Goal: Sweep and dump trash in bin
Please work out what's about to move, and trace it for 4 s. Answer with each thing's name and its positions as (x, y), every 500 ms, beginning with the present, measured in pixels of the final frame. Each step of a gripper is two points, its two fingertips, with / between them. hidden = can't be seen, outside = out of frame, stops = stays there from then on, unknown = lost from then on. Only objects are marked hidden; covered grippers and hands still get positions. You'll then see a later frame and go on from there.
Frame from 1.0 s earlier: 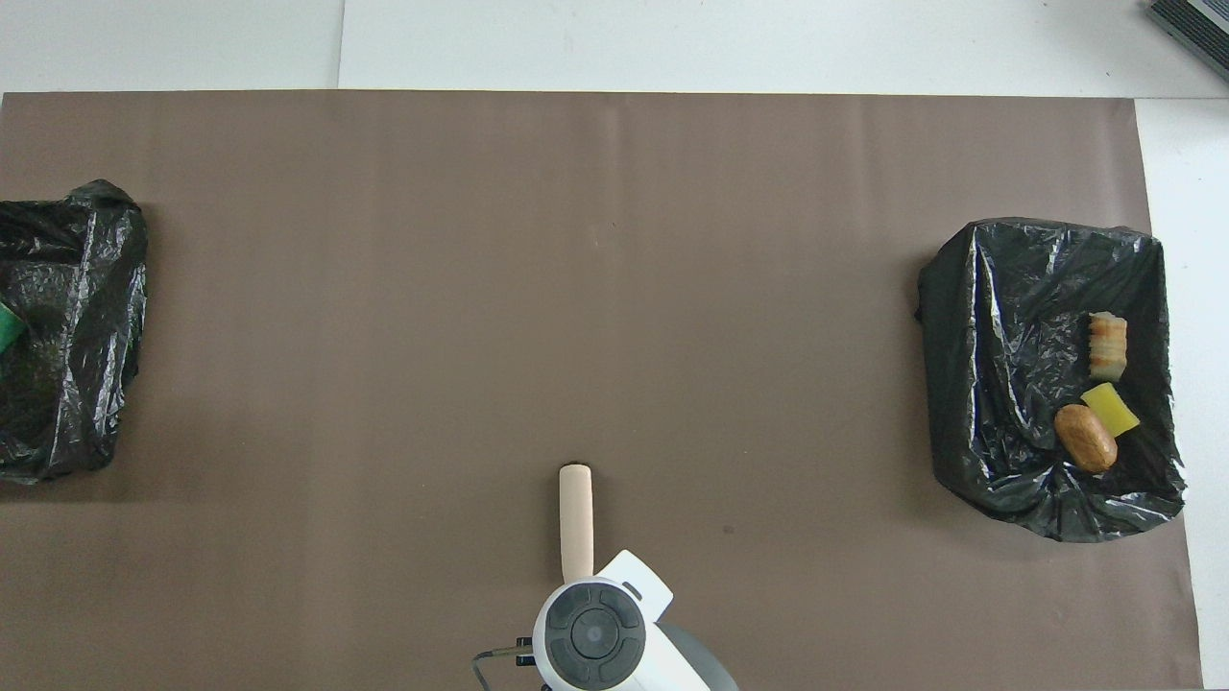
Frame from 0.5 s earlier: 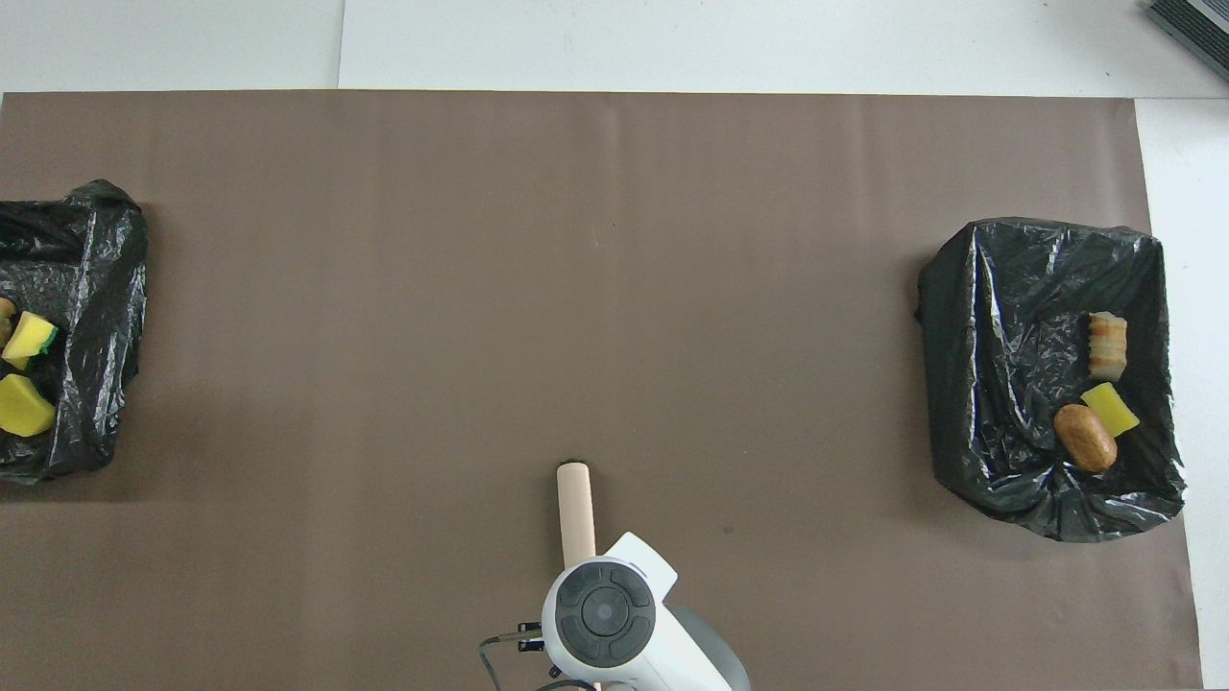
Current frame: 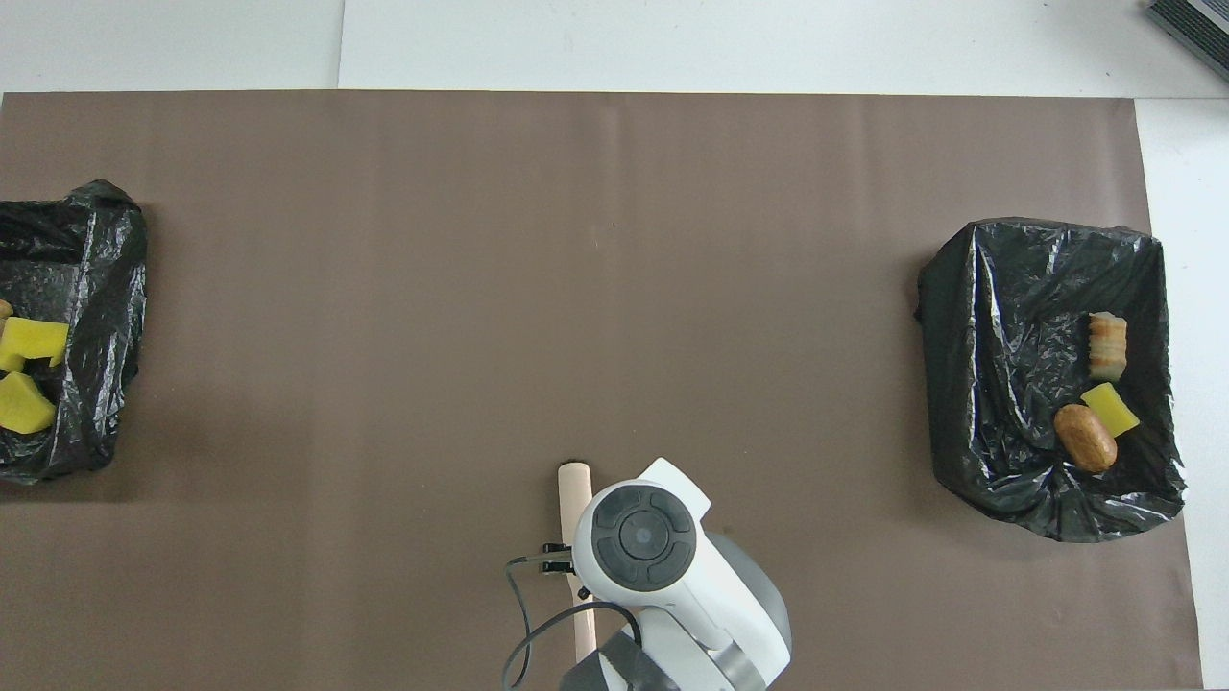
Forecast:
pale pink dustpan: hidden (59, 248) (239, 257) (432, 282) (552, 287) (566, 276) stops
robot's left gripper: outside outside (232, 321)/(215, 299) (466, 363)/(442, 353) (576, 341)/(550, 339) (583, 323)/(544, 322) (475, 261)/(389, 261) (246, 342)/(140, 328) (169, 372)/(51, 356)
robot's right gripper: (642, 564)/(568, 568) (718, 458)/(640, 451) (843, 386)/(763, 369) (1043, 357)/(953, 333) outside/(1146, 348) outside/(1188, 360) outside/(1180, 366) stops

